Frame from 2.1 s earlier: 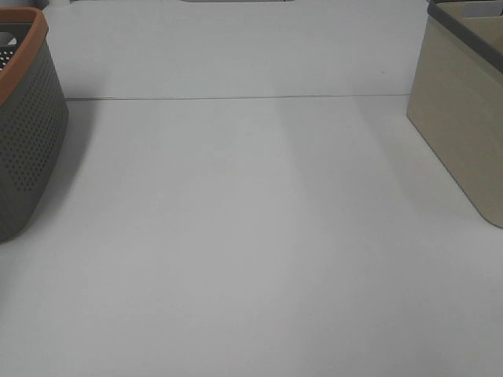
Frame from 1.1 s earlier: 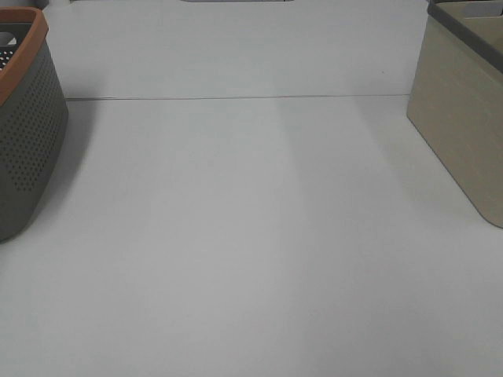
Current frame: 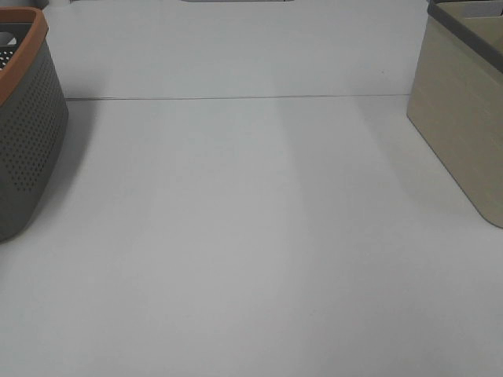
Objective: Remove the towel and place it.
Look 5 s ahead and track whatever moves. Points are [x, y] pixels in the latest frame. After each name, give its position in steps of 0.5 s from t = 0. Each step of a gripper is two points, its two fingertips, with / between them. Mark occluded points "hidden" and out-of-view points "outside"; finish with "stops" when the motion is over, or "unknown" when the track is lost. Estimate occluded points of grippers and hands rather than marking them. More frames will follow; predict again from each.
dark gray towel: hidden hidden hidden [24, 25] [34, 25] [109, 39] [168, 67] [176, 89] [171, 100] [166, 105] [164, 109]
right gripper: outside outside outside outside outside outside outside outside outside [314, 182]/[340, 123] [253, 186]/[269, 132]

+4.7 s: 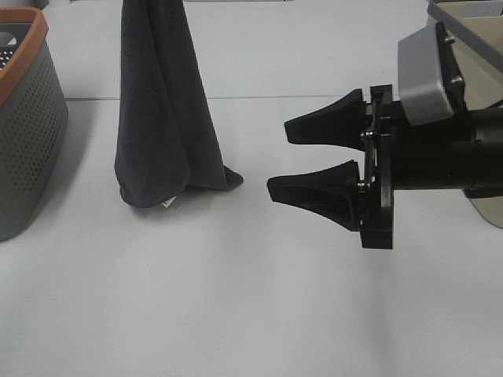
dark gray towel: [163, 108] [165, 110] [166, 111] [167, 112] [167, 112] [165, 113] [164, 115] [166, 115] [193, 108] [240, 89] [258, 70]
right gripper: [269, 189]/[285, 131] [239, 183]/[254, 132] [209, 177]/[223, 134] [188, 174]/[202, 136] [186, 178]/[202, 142] [180, 187]/[196, 154] [175, 198]/[189, 174] [189, 190]/[193, 184] [262, 135]/[264, 130] [361, 57]/[361, 52] [374, 17]/[374, 13]

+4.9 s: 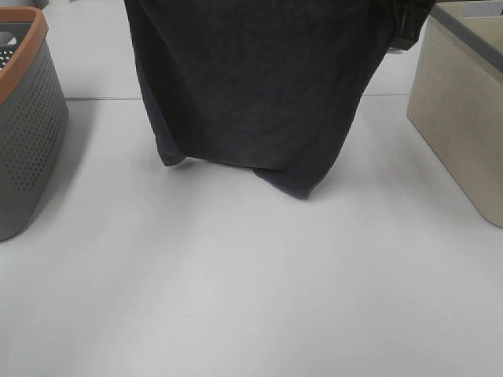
dark gray towel: [258, 74] [258, 59] [256, 71] [253, 97] [249, 129] [249, 163] [249, 179] [247, 186] [246, 192] stops
left gripper: outside outside outside [152, 73]/[149, 69] [155, 127]/[153, 123] [144, 185]/[144, 179] [136, 182]/[133, 173] [130, 151]/[125, 141] [125, 121]/[116, 108] outside outside
right gripper: [374, 17]/[374, 13] outside outside [336, 97]/[337, 93] [341, 138]/[342, 134] [345, 209]/[346, 205] [356, 221]/[353, 208] [372, 201]/[363, 175] [388, 181]/[373, 142] outside outside

